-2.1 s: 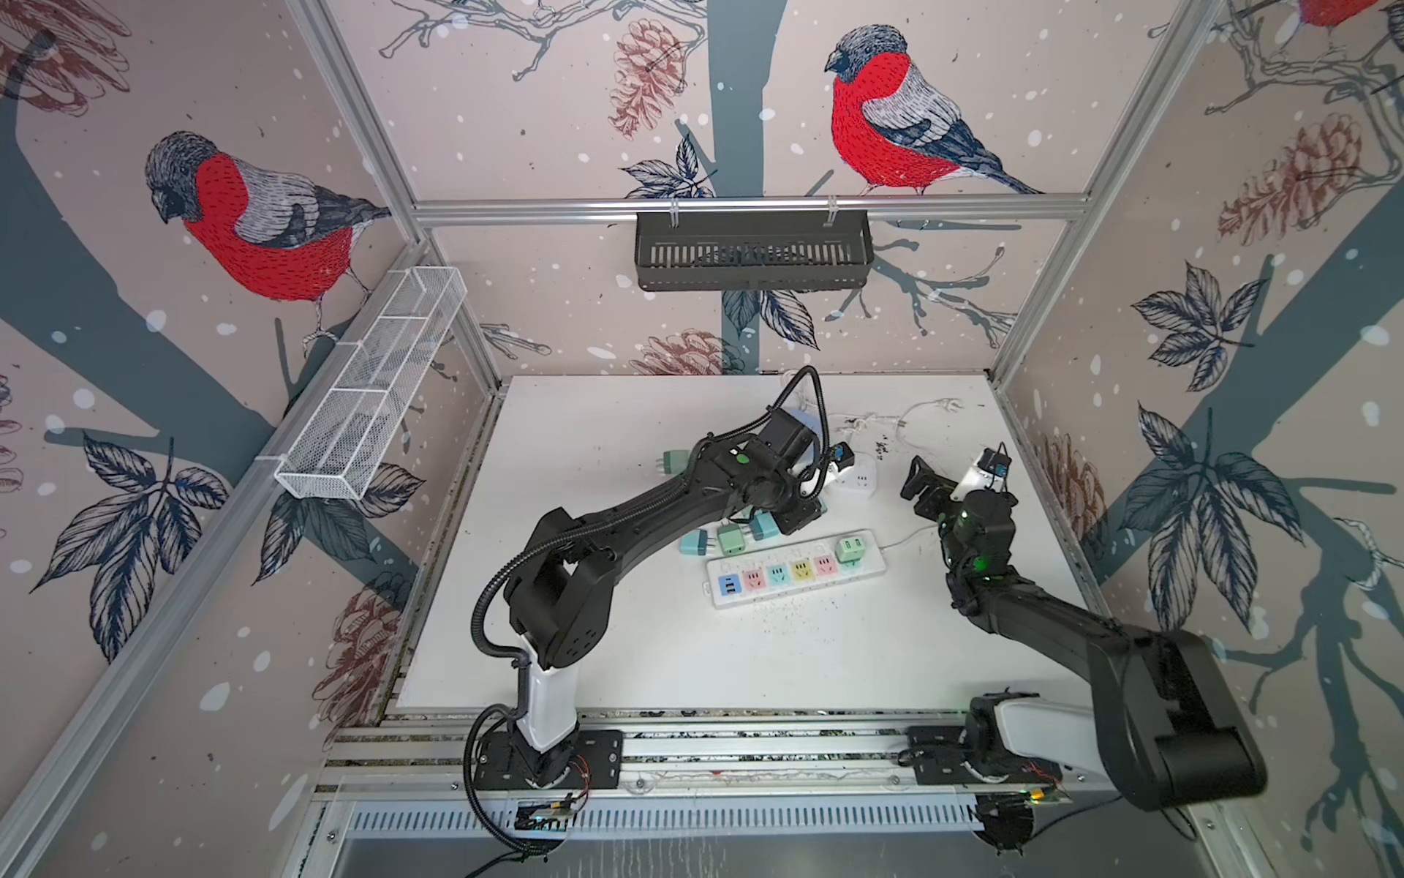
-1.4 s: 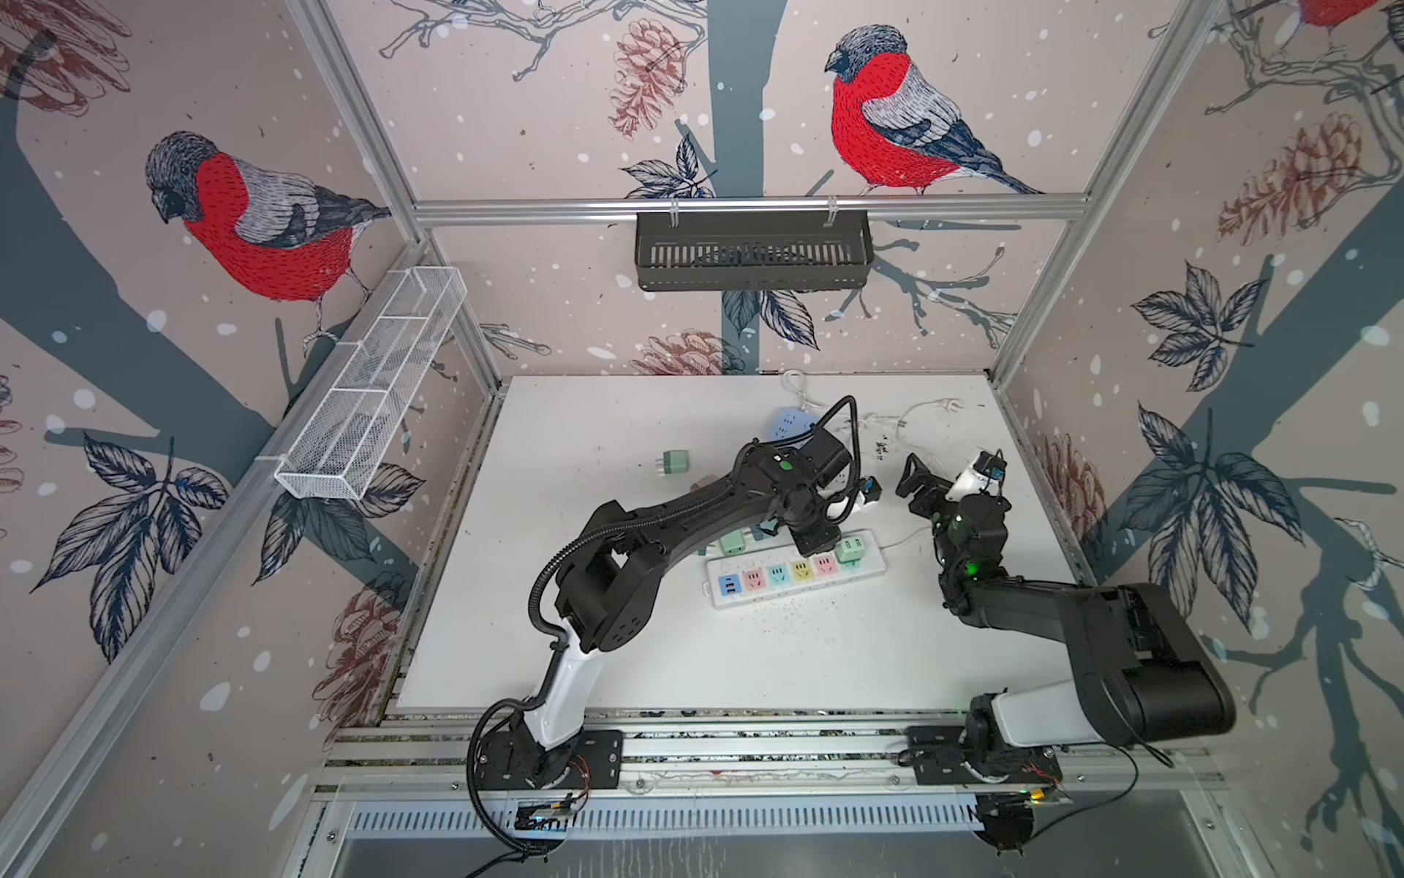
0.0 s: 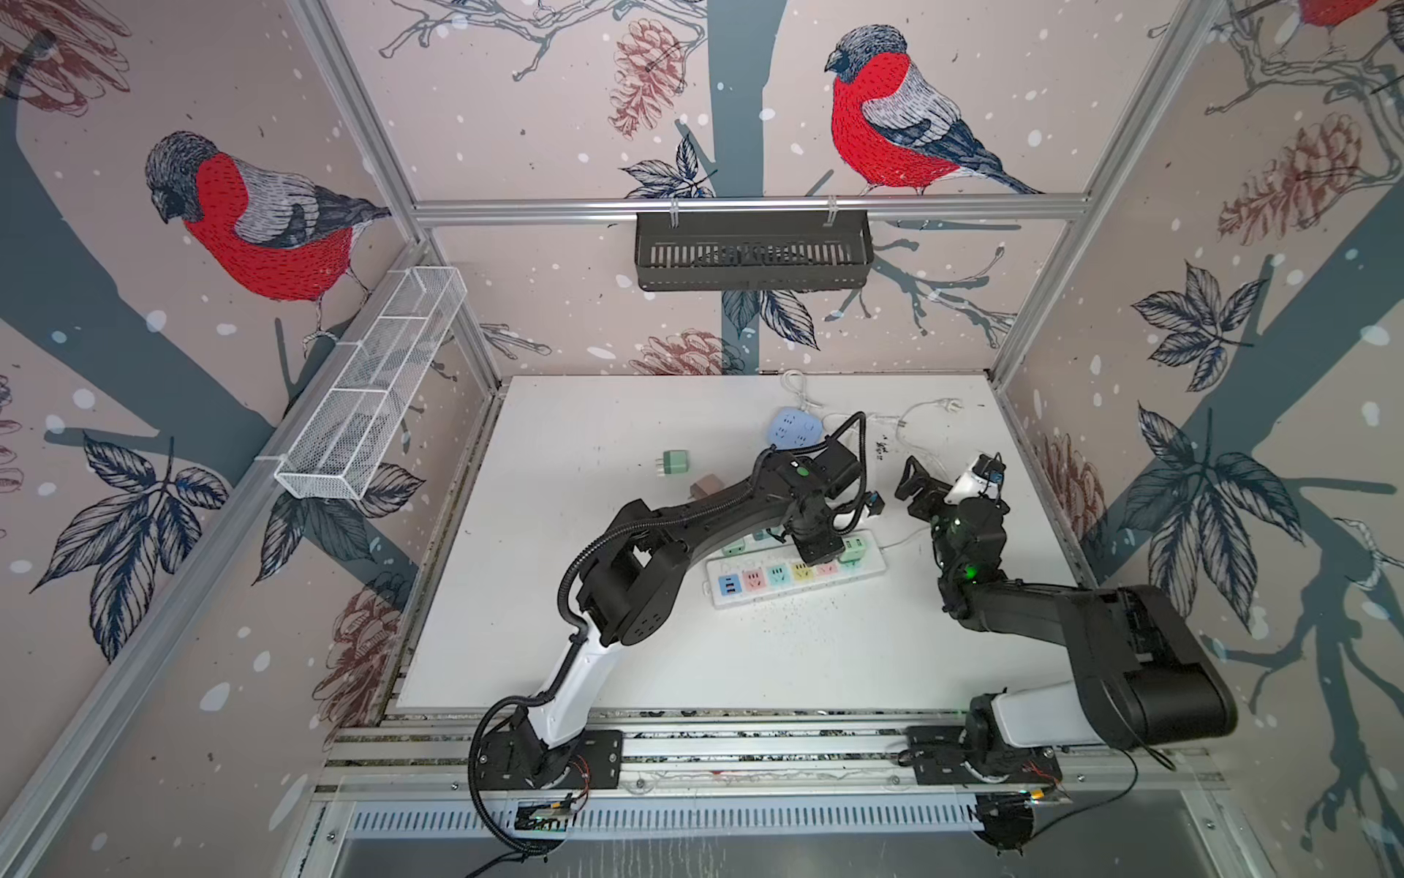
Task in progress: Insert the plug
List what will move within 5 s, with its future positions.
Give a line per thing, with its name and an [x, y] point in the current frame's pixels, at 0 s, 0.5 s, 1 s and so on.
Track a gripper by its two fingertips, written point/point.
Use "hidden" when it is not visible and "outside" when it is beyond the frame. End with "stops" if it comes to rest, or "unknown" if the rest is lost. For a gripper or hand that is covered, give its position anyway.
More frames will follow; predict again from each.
left gripper: [814, 560]/[836, 553] [814, 560]/[836, 553] [814, 560]/[836, 553] [814, 561]/[836, 554] [814, 562]/[836, 555] [810, 559]/[837, 546] [803, 553]/[840, 531] [754, 493]/[763, 438] [730, 474]/[727, 409] [651, 488]/[616, 463] [602, 494]/[546, 500]
right gripper: [910, 454]/[998, 454] [910, 454]/[998, 454] [910, 454]/[998, 454] [910, 454]/[998, 454] [910, 454]/[998, 454] [910, 454]/[997, 454] [910, 454]/[996, 454] [854, 443]/[930, 429] [763, 450]/[819, 436] [716, 479]/[753, 472] [693, 499]/[719, 496]

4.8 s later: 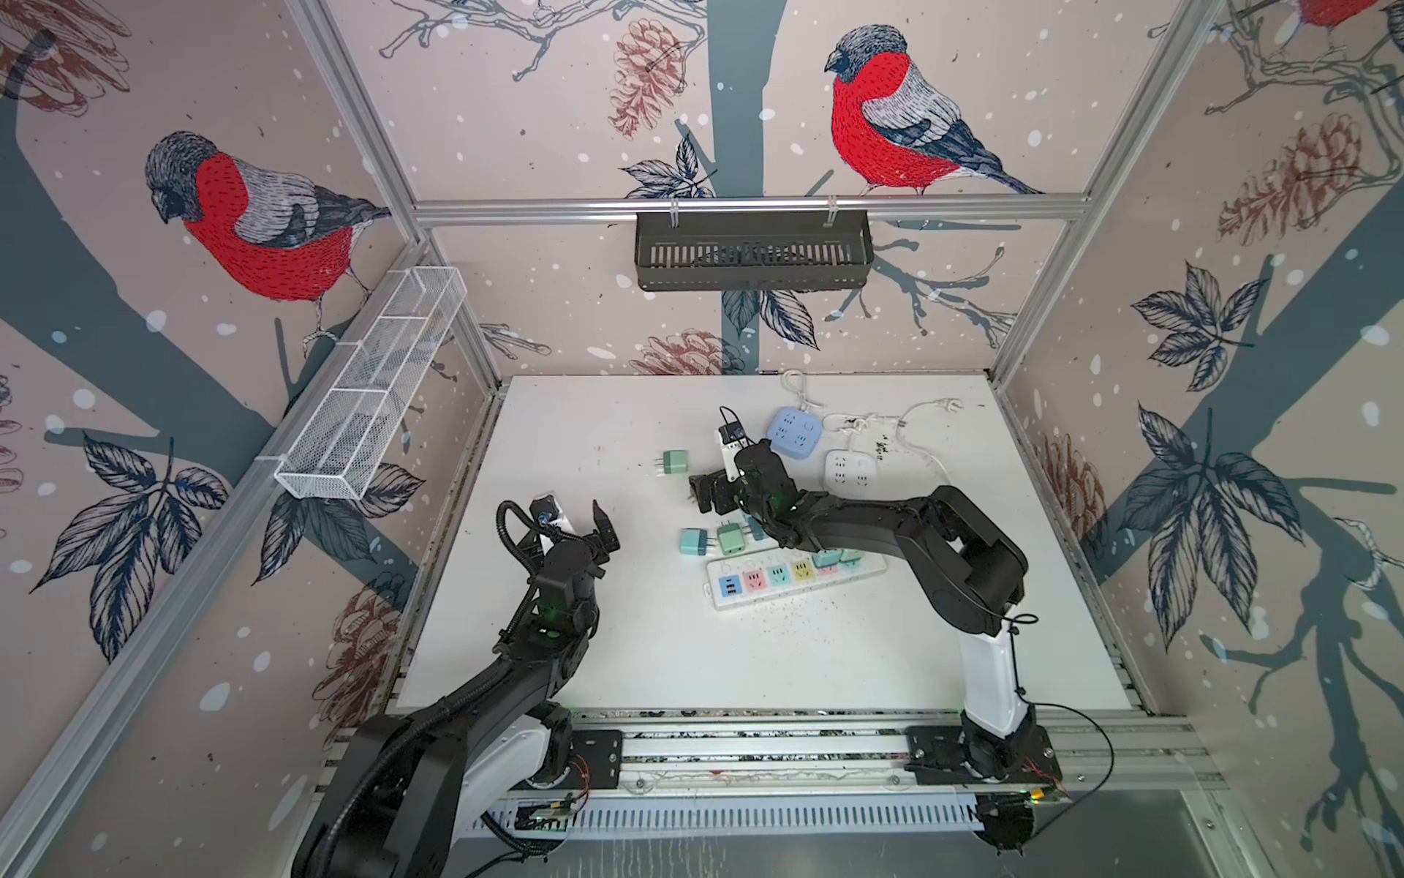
pink plug: hidden hidden hidden hidden hidden hidden hidden [862, 450] [870, 461] [856, 489] [826, 517]
left gripper: [594, 500]/[537, 505] [612, 485]/[557, 494] [614, 485]/[557, 489] [616, 483]/[559, 488] [618, 483]/[559, 487] [620, 483]/[561, 486] [622, 467]/[570, 473] [637, 449]/[592, 461] [660, 450]/[622, 467] [692, 463]/[659, 456] [746, 482]/[724, 449]
right gripper: [695, 498]/[722, 496] [689, 500]/[715, 496] [688, 501]/[714, 496] [709, 502]/[732, 496] [716, 503]/[738, 496] [716, 505]/[737, 499] [742, 495]/[763, 488] [818, 464]/[845, 459] [856, 463]/[885, 458] [842, 493]/[870, 482] [815, 527]/[838, 505]

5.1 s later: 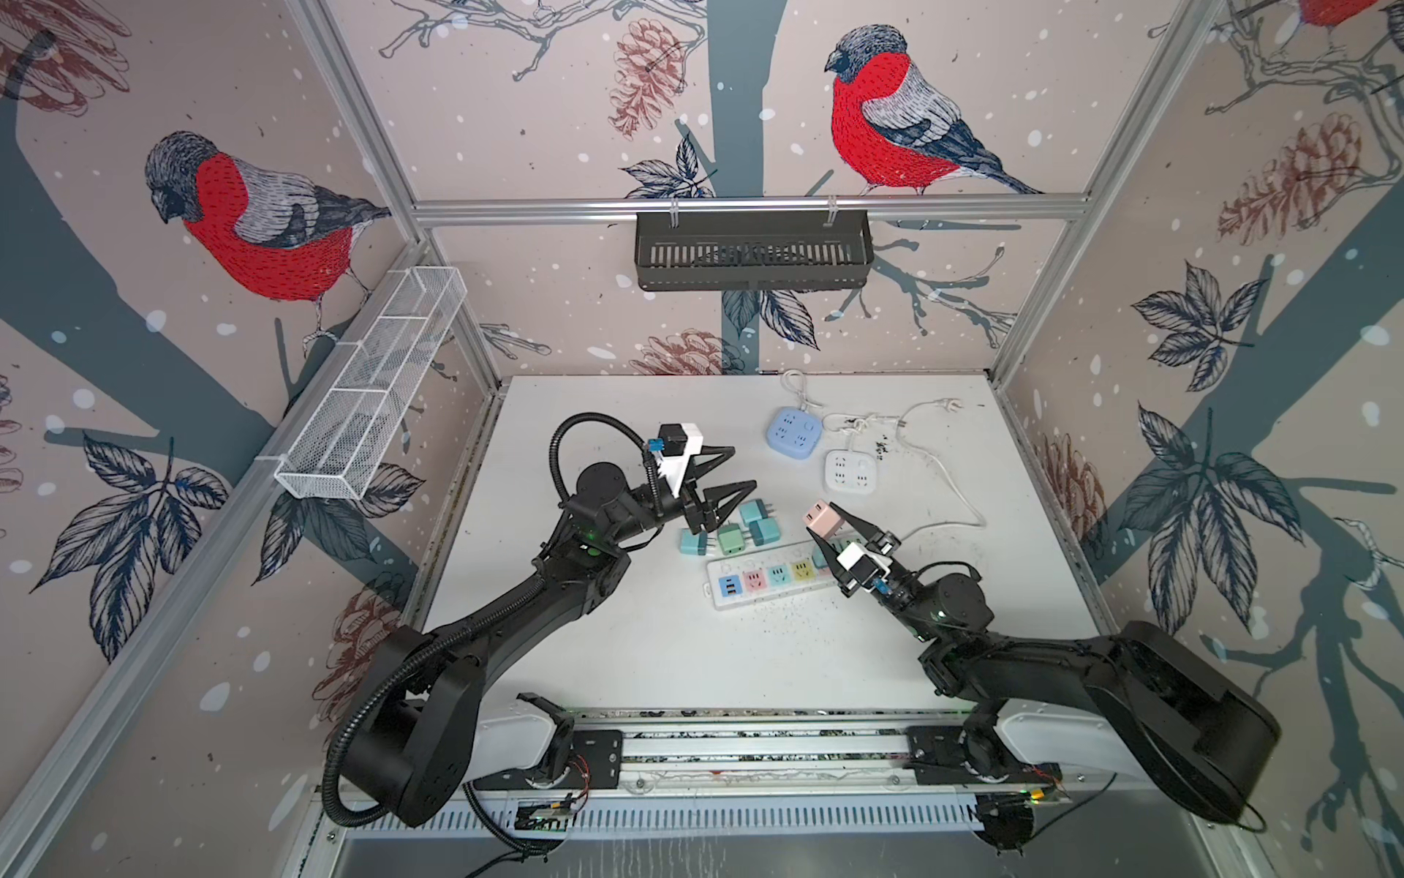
pink plug: [823, 520] [801, 538] [798, 525] [798, 520] [797, 517] [790, 505] [777, 483] [765, 462] hidden hidden hidden
left gripper: [755, 485]/[735, 450] [798, 522]/[785, 485] [792, 531]/[781, 496] [793, 531]/[785, 500] [795, 528]/[791, 503] [792, 516]/[787, 494] [783, 494]/[775, 474] [775, 473]/[762, 453] [786, 462]/[775, 446] [773, 522]/[787, 509] [782, 555]/[802, 546]
right gripper: [812, 531]/[834, 507] [790, 547]/[810, 522] [790, 538]/[807, 511] [789, 533]/[807, 509] [788, 530]/[807, 506] [811, 515]/[841, 495] [856, 489]/[906, 476] [901, 463]/[970, 457] [915, 471]/[989, 476] [923, 484]/[993, 495] [938, 475]/[1014, 488]

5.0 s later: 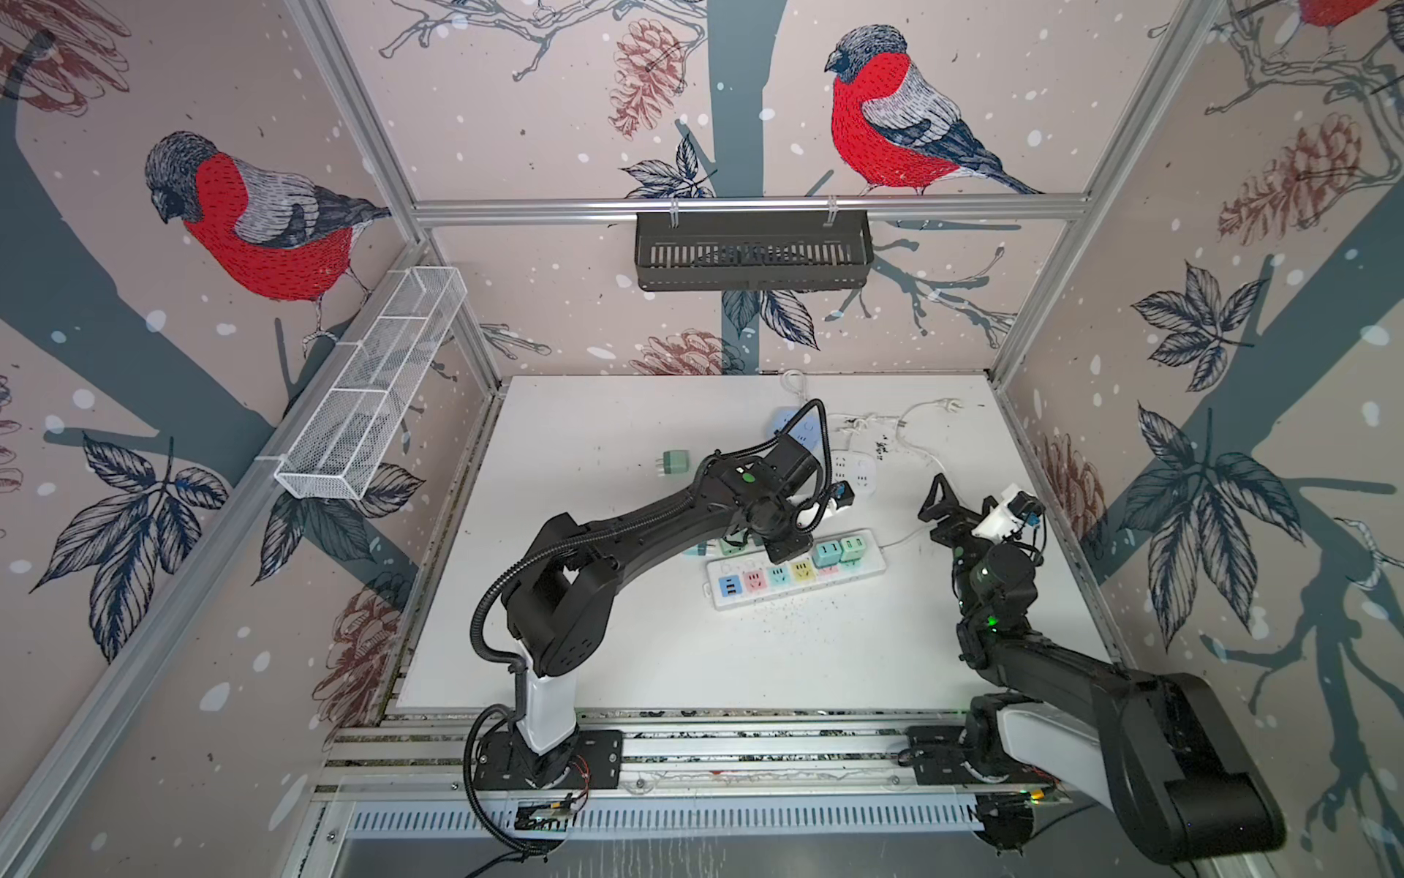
left gripper: [783, 558]/[803, 549] [786, 565]/[806, 558] [790, 567]/[810, 561] [792, 566]/[812, 560] [792, 566]/[813, 560] [791, 576]/[822, 568] [765, 579]/[798, 552] [678, 509]/[682, 452] [627, 459]/[584, 483] [594, 476]/[542, 459] [584, 479]/[530, 477]
right gripper: [939, 474]/[1016, 487] [928, 476]/[1006, 486] [921, 476]/[1000, 484] [919, 478]/[997, 484] [918, 479]/[995, 485] [917, 479]/[994, 485] [926, 473]/[1004, 484] [950, 461]/[1027, 468] [952, 463]/[1024, 476] [908, 430]/[987, 430] [757, 425]/[797, 416]

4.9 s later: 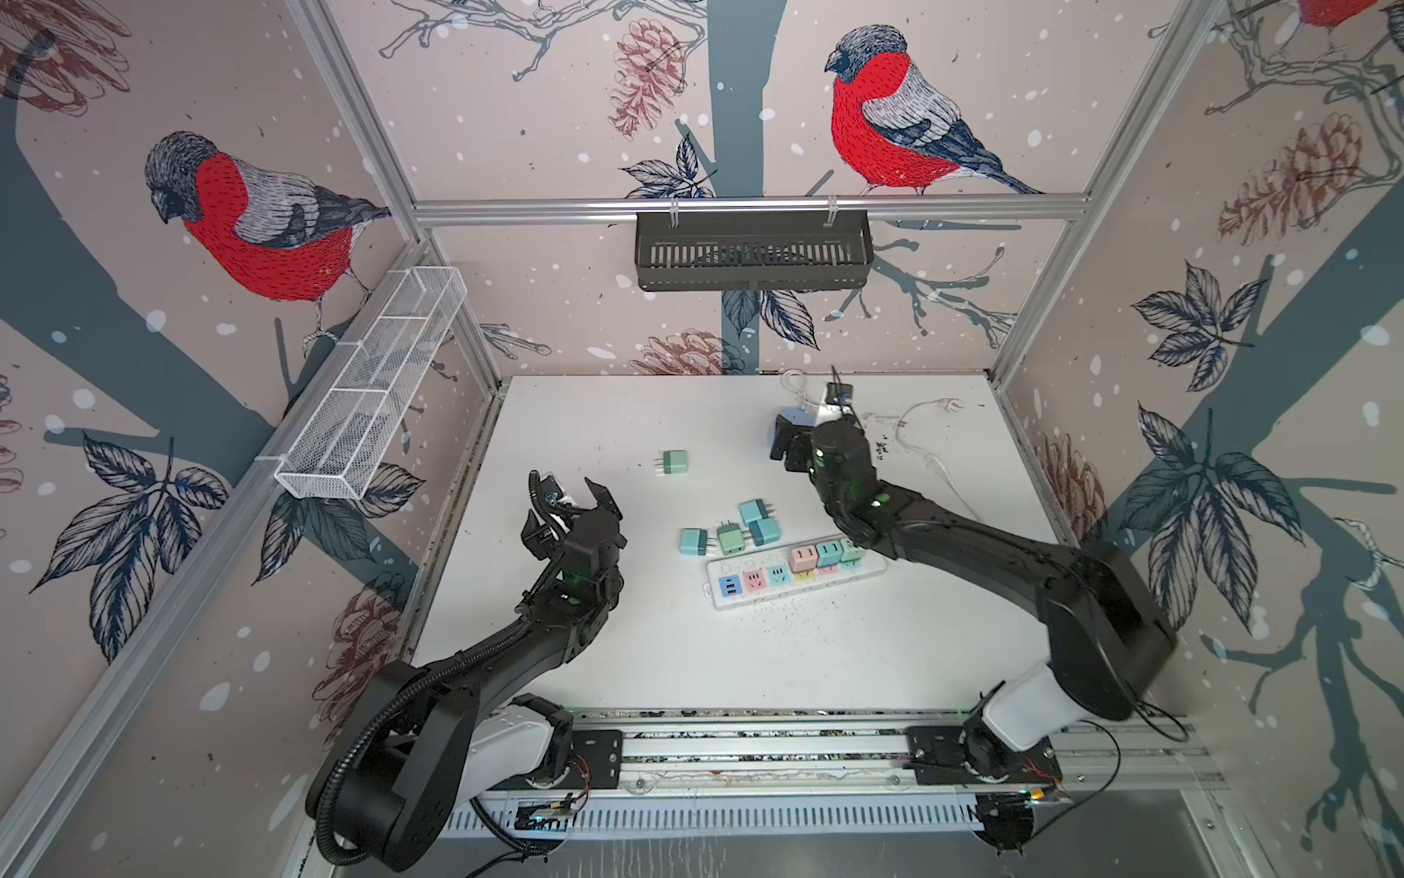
left gripper: [586, 476]/[533, 472] [575, 487]/[518, 496] [573, 486]/[515, 499] stops
right gripper: [779, 419]/[820, 410] [671, 446]/[704, 439] [663, 461]/[693, 455] [662, 473]/[689, 465] [664, 481]/[689, 473] [686, 488]/[711, 479] [720, 478]/[746, 471] [684, 468]/[710, 461] [684, 471]/[707, 464] stops

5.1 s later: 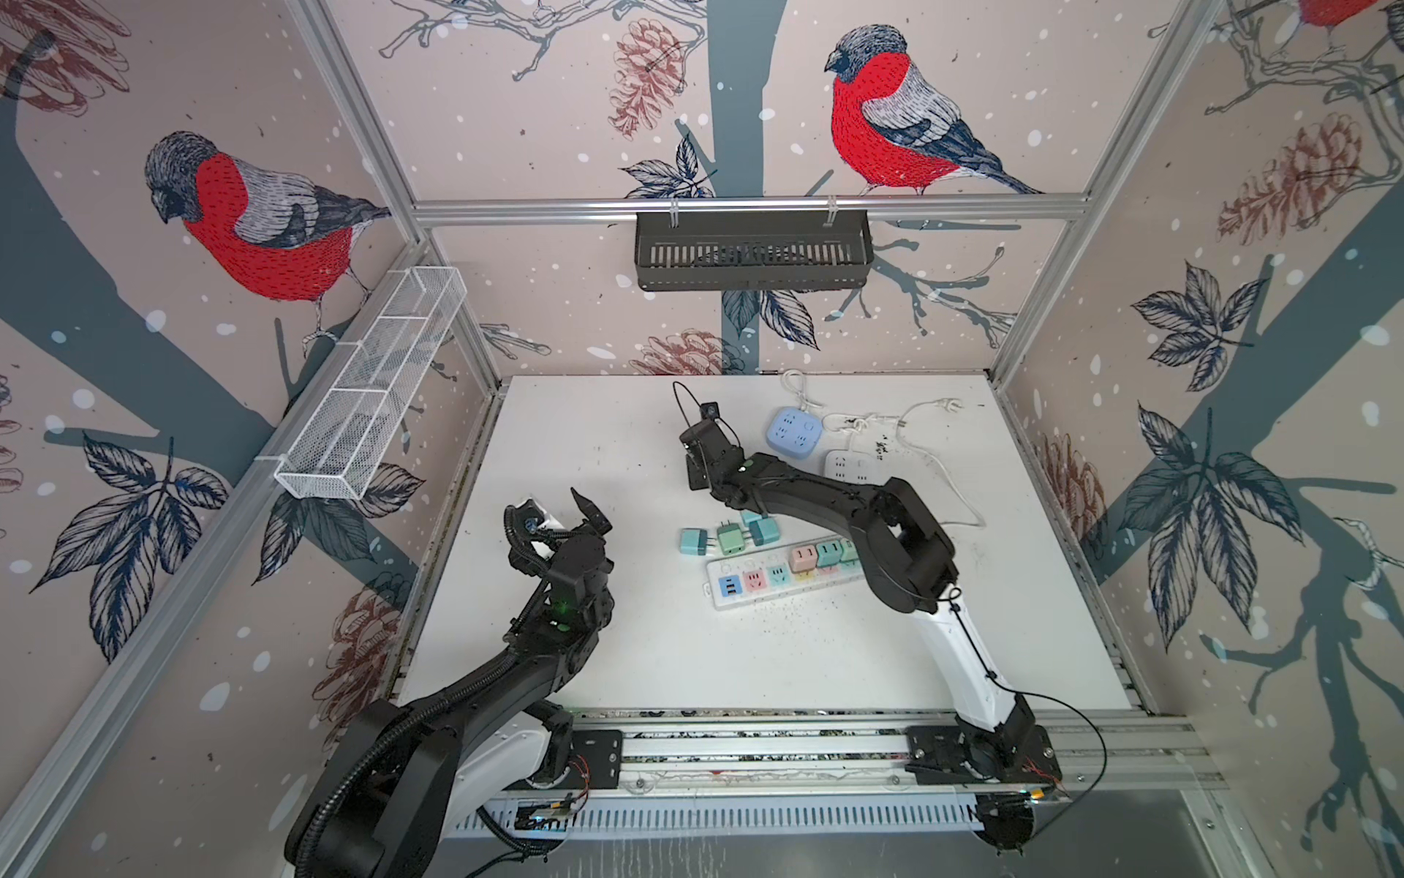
green plug: hidden hidden hidden [832, 477] [846, 500] [828, 516] [809, 521] [802, 528] [797, 524] [775, 510] [748, 494]
left gripper: [573, 489]/[509, 507] [602, 479]/[541, 492] [632, 469]/[573, 477] [671, 468]/[618, 465] [747, 504]/[713, 466] [780, 524]/[760, 481] [795, 532]/[785, 494] [804, 537]/[795, 505] [800, 534]/[795, 511] [779, 521]/[772, 499] [755, 505]/[744, 484]
right gripper: [691, 481]/[711, 474] [736, 480]/[758, 472] [780, 479]/[805, 469] [819, 483]/[846, 471] [833, 506]/[859, 489] [816, 525]/[839, 503] [800, 536]/[818, 510] [793, 541]/[810, 517] [788, 539]/[806, 513] [813, 521]/[849, 497] [845, 500]/[904, 479]

